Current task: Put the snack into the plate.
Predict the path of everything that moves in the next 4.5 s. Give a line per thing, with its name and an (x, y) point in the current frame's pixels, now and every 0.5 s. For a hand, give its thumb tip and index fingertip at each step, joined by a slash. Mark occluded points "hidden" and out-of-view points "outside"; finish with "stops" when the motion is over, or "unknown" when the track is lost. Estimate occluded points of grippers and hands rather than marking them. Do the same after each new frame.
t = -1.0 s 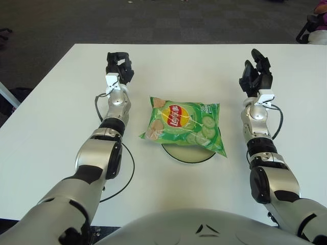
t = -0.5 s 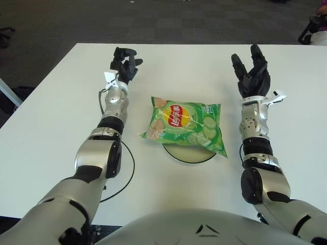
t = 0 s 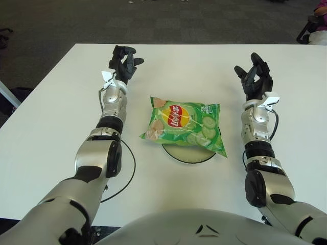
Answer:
left robot hand: (130, 53)/(135, 52) (132, 54)/(136, 53) (133, 53)/(138, 51) (134, 59)/(138, 55) (137, 77)/(138, 70) (139, 79)/(139, 71) (141, 77)/(141, 72) stops
right robot hand: (236, 67)/(253, 54) (239, 73)/(243, 66) (241, 76)/(246, 73) (246, 80)/(249, 78) (247, 85)/(249, 82) (247, 84)/(248, 81) (246, 86)/(248, 83) (245, 85)/(247, 82) (243, 85)/(245, 83) (239, 83)/(240, 81)

